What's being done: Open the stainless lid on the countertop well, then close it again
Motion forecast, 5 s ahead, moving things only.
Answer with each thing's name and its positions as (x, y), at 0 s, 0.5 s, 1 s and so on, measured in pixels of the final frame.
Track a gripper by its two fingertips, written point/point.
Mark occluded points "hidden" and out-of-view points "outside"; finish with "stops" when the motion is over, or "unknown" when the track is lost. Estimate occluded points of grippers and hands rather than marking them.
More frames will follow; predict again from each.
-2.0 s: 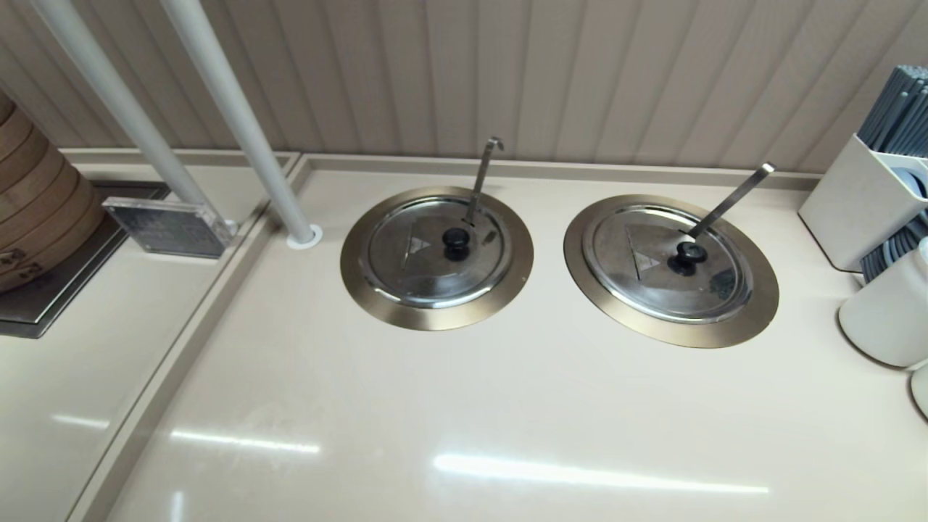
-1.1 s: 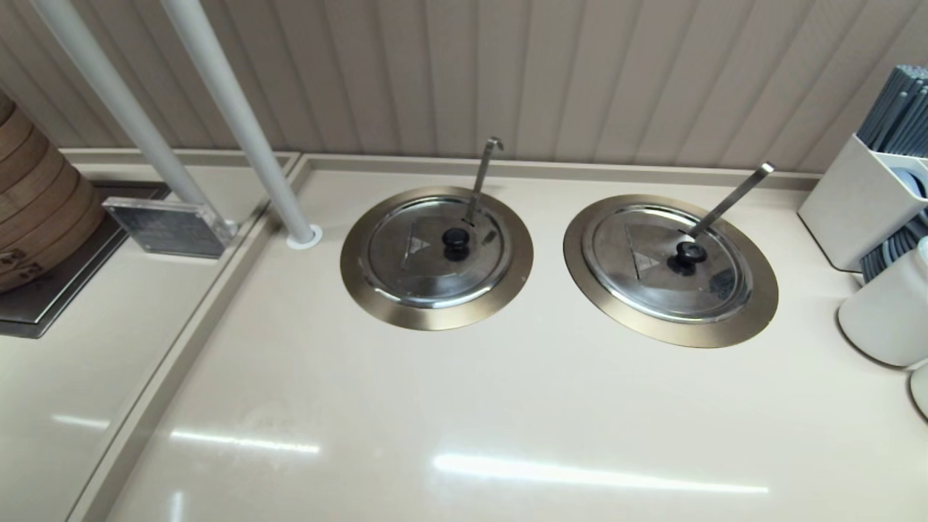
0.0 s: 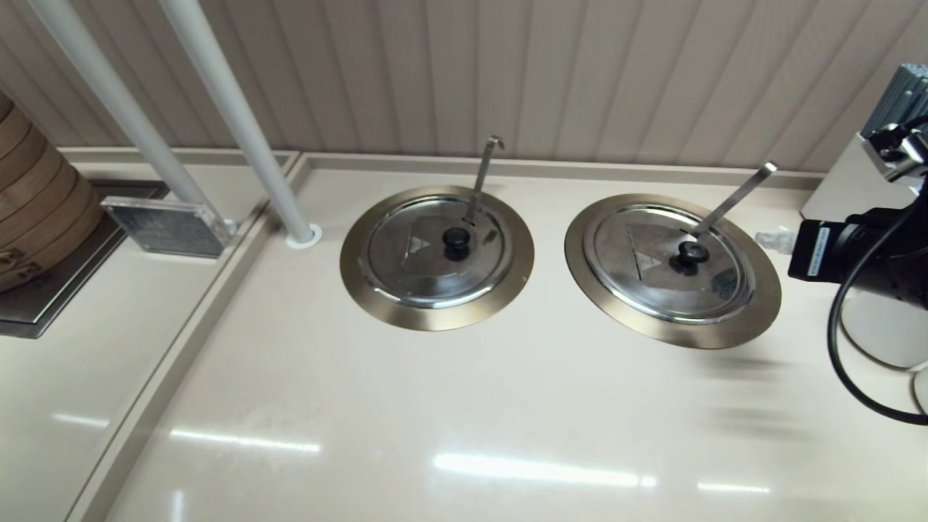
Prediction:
robot's right gripper: (761, 240)/(763, 240) (731, 240)/(744, 241) (695, 244)/(742, 245) (678, 246)/(731, 248) (671, 247)/(720, 252) (667, 246)/(715, 251) (661, 248)/(708, 253) (659, 246)/(706, 251) (654, 248)/(702, 253) stops

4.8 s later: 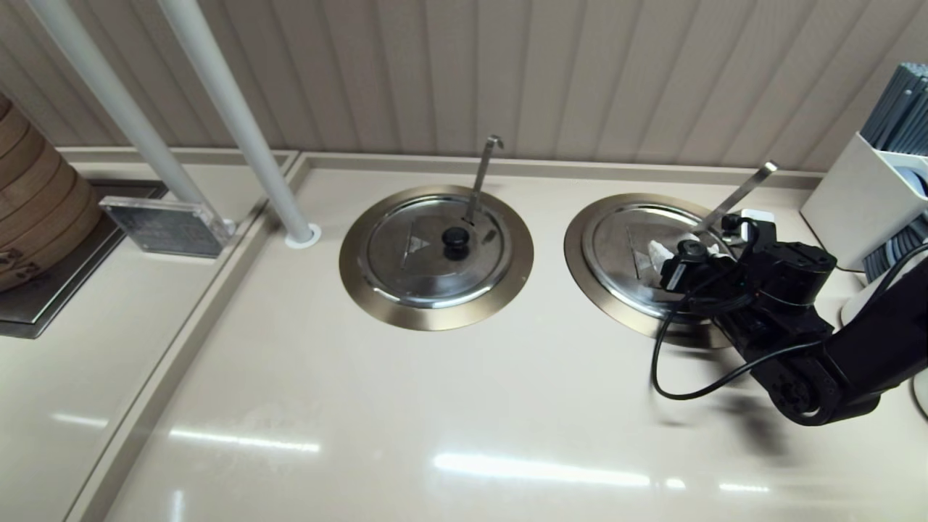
hinged stainless lid with black knob: (676, 254) (674, 250) (673, 247) (671, 243) (659, 240) (647, 236) (612, 252) stops
robot's right gripper: (649, 248)/(697, 253) (651, 243)/(698, 248) (647, 229)/(695, 235) (628, 221)/(678, 226) (611, 219)/(661, 223) (598, 222)/(648, 225) (590, 217)/(644, 220) (631, 198)/(687, 203) (684, 197)/(739, 206) (677, 197)/(729, 208) (688, 193)/(739, 206)

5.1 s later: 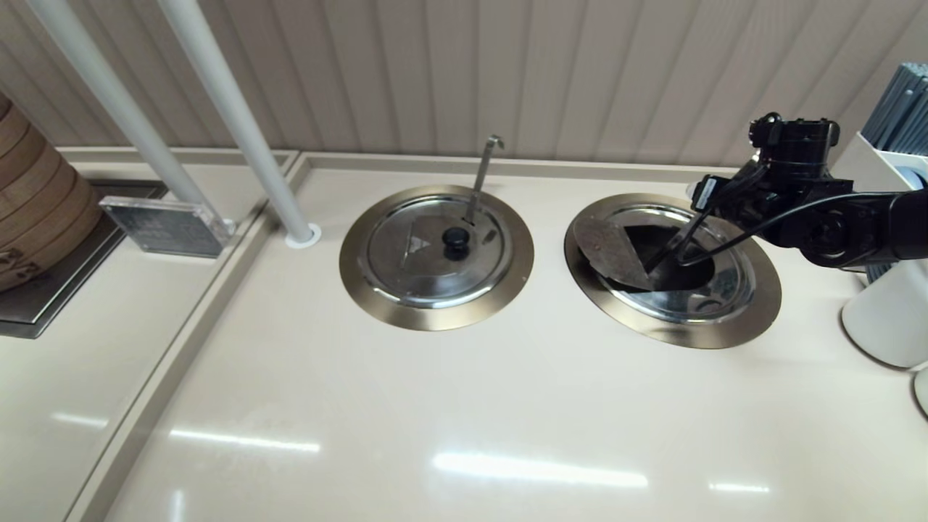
long-handled steel ladle: (700, 216) (696, 220) (696, 220) (698, 213) (700, 206) (706, 197) (714, 191) (730, 197) (747, 203) (726, 200) (720, 196)
robot's right gripper: (688, 192)/(738, 205) (674, 192)/(719, 205) (686, 194)/(707, 201) (696, 192)/(698, 192) (698, 179)/(700, 179) (708, 151)/(711, 152) (707, 147)/(710, 147) (711, 147)/(714, 147) (744, 171)/(747, 170) (713, 159)/(716, 159) (714, 164)/(717, 165)

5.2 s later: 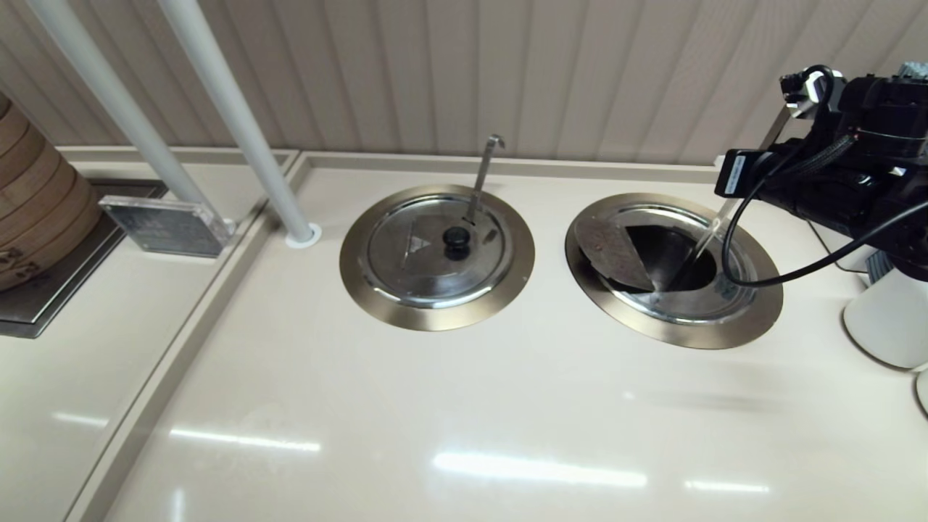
long-handled steel ladle: (735, 197) (707, 202) (705, 204) (710, 205) (731, 211) (726, 217) (721, 219) (711, 222) (708, 223) (701, 217) (693, 216)
robot's right gripper: (724, 164)/(727, 164) (701, 166)/(703, 166) (734, 167)/(736, 167) (702, 170)/(704, 170) (716, 172)/(719, 172) (705, 170)/(708, 170) (704, 187)/(707, 187) (700, 191)/(703, 191) (707, 193)/(709, 193) (696, 195)/(718, 195) (686, 191)/(736, 192)

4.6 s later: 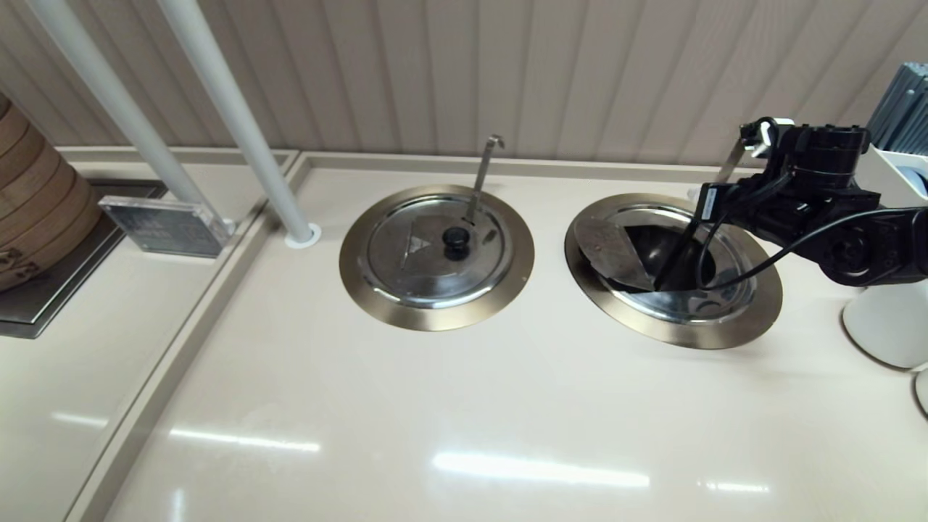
robot's right gripper: (692, 194)/(722, 195) (686, 189)/(739, 190) (687, 188)/(753, 189) (682, 241)/(758, 221) (657, 254)/(738, 216) (608, 292)/(679, 247) (584, 314)/(648, 270) (582, 299)/(647, 260) (588, 282)/(654, 247) (591, 278)/(657, 243) (597, 272)/(664, 238)

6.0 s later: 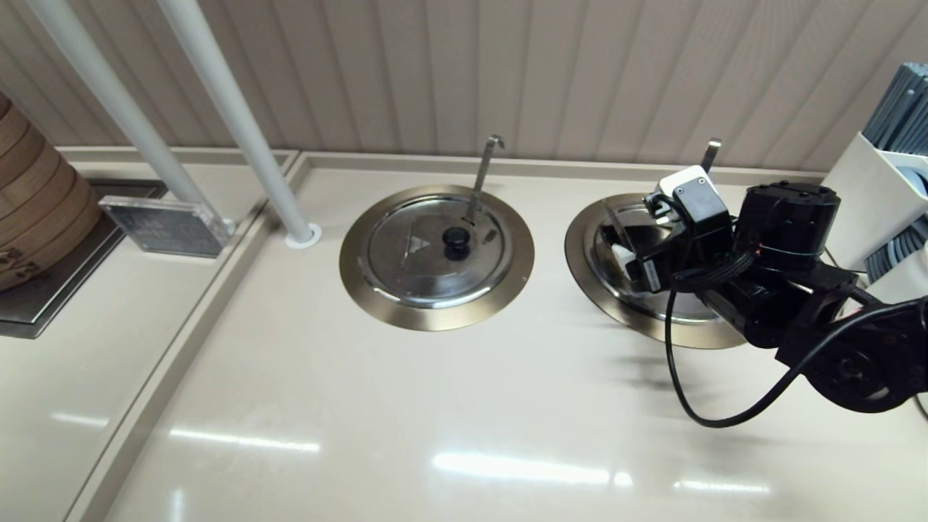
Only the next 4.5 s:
hinged stainless lid with black knob: (625, 239) (638, 237) (649, 236) (660, 237) (670, 239) (674, 250) stops
robot's right gripper: (618, 249)/(691, 217) (641, 234)/(719, 203) (665, 226)/(746, 196) (681, 222)/(765, 194) (699, 220)/(785, 191) (705, 234)/(790, 205) (694, 235)/(777, 207) (678, 225)/(759, 214) (701, 216)/(737, 212) (722, 218)/(724, 218)

